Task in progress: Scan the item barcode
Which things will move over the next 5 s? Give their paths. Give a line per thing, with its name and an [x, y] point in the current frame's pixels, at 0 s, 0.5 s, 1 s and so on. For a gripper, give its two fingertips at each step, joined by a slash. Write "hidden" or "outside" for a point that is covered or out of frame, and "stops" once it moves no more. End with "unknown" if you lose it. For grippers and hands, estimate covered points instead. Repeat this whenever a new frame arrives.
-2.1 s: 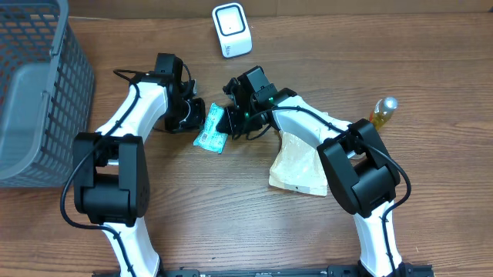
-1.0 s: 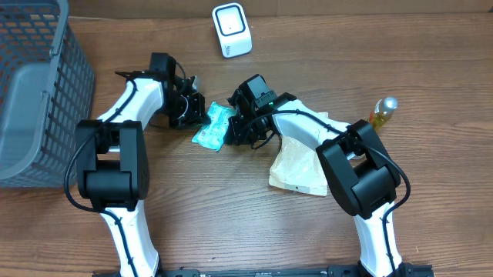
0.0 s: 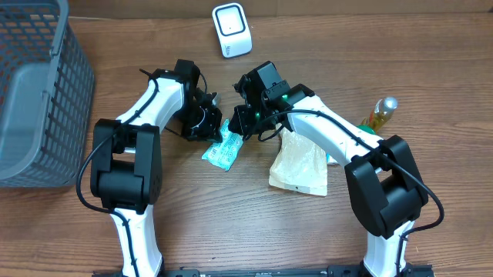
robot's left gripper: [220, 140]/[220, 140] [211, 137]/[211, 137] [209, 151]/[209, 151] [206, 152]/[206, 152] [200, 155]/[201, 155] [209, 148]/[209, 148] [227, 148]/[228, 148] [229, 146]/[229, 146] [228, 153]/[229, 153] [229, 154]/[229, 154] [202, 157]/[202, 156]
robot's right gripper: [232, 128]/[235, 128] [235, 127]/[239, 127] [234, 133]/[237, 133] [239, 134]/[242, 134] stops

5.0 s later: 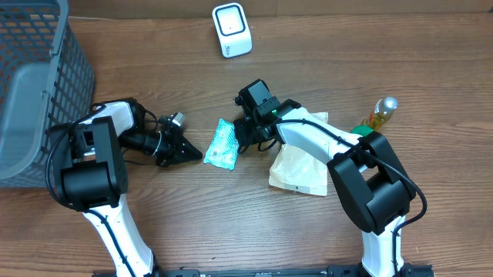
robot's left gripper: [202, 157]/[202, 156] [210, 150]/[210, 150] [220, 142]/[220, 142] [215, 142]/[215, 142] [199, 144]/[199, 144] [195, 145]/[195, 145] [213, 150]/[213, 150] [208, 156]/[208, 156] [205, 157]/[206, 157] [192, 148]/[192, 148] [207, 142]/[207, 142]
robot's right gripper: [240, 137]/[243, 136] [240, 137]/[243, 136] [240, 137]/[243, 136] [239, 137]/[242, 136] [239, 137]/[242, 136] [239, 137]/[242, 136] [234, 137]/[245, 135] [226, 129]/[246, 125] [225, 127]/[245, 123] stops

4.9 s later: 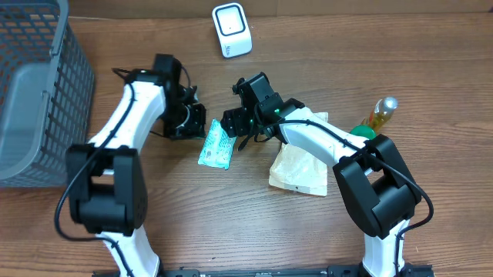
teal snack packet: [218, 144] [218, 143] [218, 143] [217, 143] [217, 143] [217, 142] [216, 142] [216, 142] [216, 142] [224, 113] [236, 65]
robot's left gripper: [204, 137]/[204, 137] [207, 145]/[208, 145] [207, 145]/[208, 145] [207, 145]/[207, 145] [207, 145]/[207, 145] [206, 145]/[207, 145] [206, 142]/[206, 142] [167, 123]/[174, 121] [138, 128]/[172, 120] stops
robot's right gripper: [225, 125]/[247, 120] [235, 118]/[255, 117] [230, 128]/[247, 128] [223, 133]/[236, 135] [219, 133]/[230, 135] [221, 134]/[227, 135] [223, 134]/[226, 135] [224, 134]/[225, 135] [224, 135]/[225, 135] [224, 128]/[225, 128] [238, 78]/[239, 78]

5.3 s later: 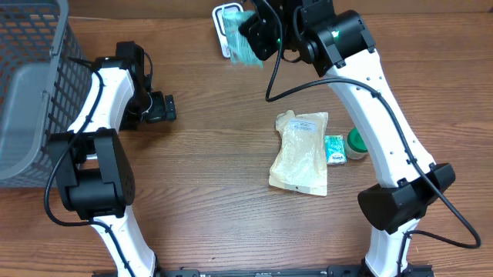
teal snack packet: [243, 37] [235, 12] hidden hidden hidden hidden hidden hidden hidden hidden [263, 127]
robot's right gripper: [245, 29]/[246, 28] [242, 14]/[242, 13] [228, 3]/[228, 3] [230, 6]/[230, 6] [224, 17]/[225, 17] [218, 31]/[219, 30] [223, 24]/[223, 24] [223, 23]/[224, 23] [228, 9]/[228, 8] [253, 46]/[254, 46] [263, 116]/[265, 116]

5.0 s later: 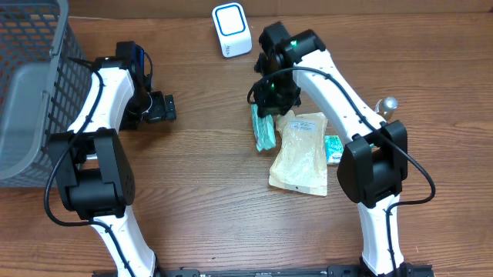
teal snack packet: [263, 127] [265, 133] [267, 138] stops
robot's right gripper: [263, 116]/[265, 116] [261, 125]/[284, 124] [254, 110]/[287, 107] [254, 109]/[287, 107] [253, 107]/[286, 105] [253, 107]/[286, 105] [253, 107]/[286, 105] [253, 107]/[286, 105] [255, 79]/[293, 77] [279, 57]/[324, 55] [360, 53]/[416, 53]

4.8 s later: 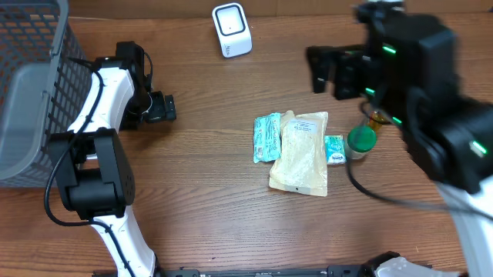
robot's left gripper: [138, 128]/[172, 120] [138, 128]/[172, 120] [138, 128]/[172, 120] [138, 128]/[172, 120] [138, 127]/[172, 120] [138, 128]/[172, 120] [138, 127]/[172, 120] [138, 128]/[172, 120] [138, 128]/[172, 120] [112, 97]/[153, 87] [70, 99]/[125, 87]
robot's right gripper: [316, 52]/[369, 48] [386, 81]/[442, 81] [372, 130]/[418, 130] [368, 145]/[412, 138] [355, 151]/[395, 143] [345, 157]/[383, 152] stops

